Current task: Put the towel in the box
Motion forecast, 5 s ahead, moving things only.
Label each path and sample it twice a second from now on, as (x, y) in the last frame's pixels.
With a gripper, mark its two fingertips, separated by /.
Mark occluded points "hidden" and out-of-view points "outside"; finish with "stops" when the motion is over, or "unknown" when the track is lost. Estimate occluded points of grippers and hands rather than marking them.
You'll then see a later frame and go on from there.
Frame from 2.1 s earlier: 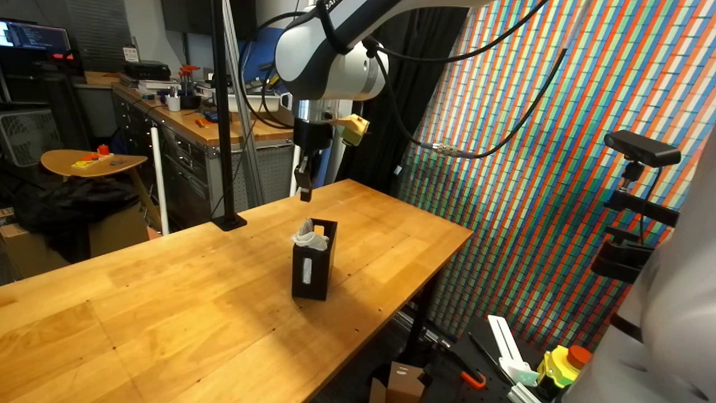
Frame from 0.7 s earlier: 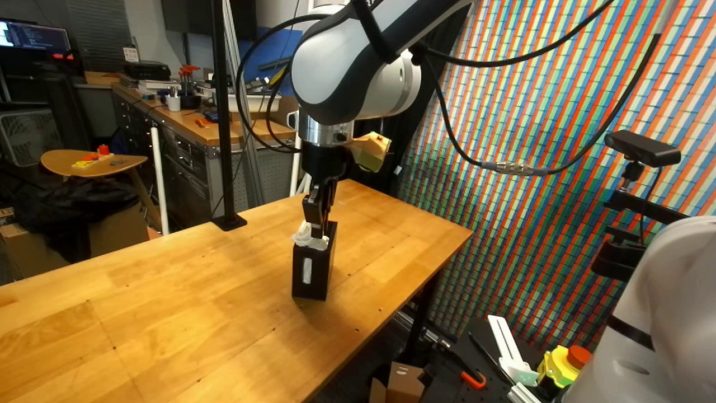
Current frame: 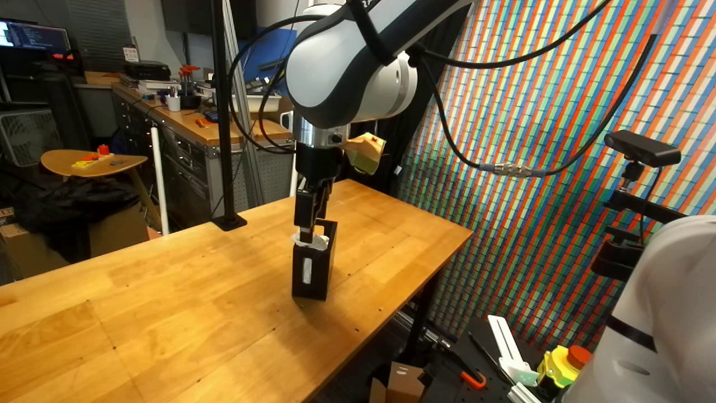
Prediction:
gripper: (319, 217)/(307, 240) (312, 217)/(302, 240) (307, 215)/(300, 238) (317, 218)/(311, 239) (320, 223)/(314, 240) (319, 236)/(317, 242) (318, 238)/(318, 240) (317, 238)/(316, 240) (313, 238)/(312, 240) (313, 243)/(313, 244) (314, 253)/(313, 254)

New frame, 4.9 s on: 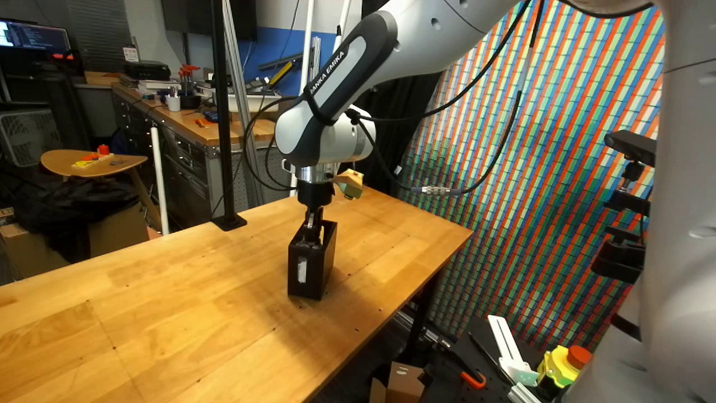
light grey towel: (307, 259) (306, 261) (306, 261) (303, 256) (303, 253) (302, 252) (299, 250) (295, 246) stops
black perforated box: (312, 260) (312, 259) (311, 259) (310, 255) (310, 254) (309, 254) (306, 253) (301, 250) stops
gripper: (314, 251)/(313, 253) (312, 258)/(311, 260) (312, 258)/(311, 261) (313, 234)/(308, 245) (309, 221)/(306, 230) (303, 229)/(303, 229) (301, 228)/(301, 228) stops

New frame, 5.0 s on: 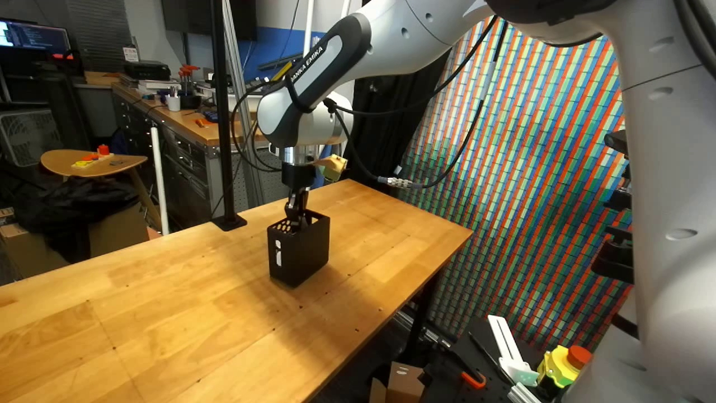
gripper: (297, 232)/(297, 232) (295, 221)/(295, 222) (300, 208)/(300, 209) (305, 218)/(305, 218) (308, 218)/(308, 218) (304, 214)/(303, 214) (305, 222)/(305, 222) (306, 226)/(306, 226) (310, 218)/(310, 218) (317, 185)/(317, 186) (320, 176)/(316, 181)

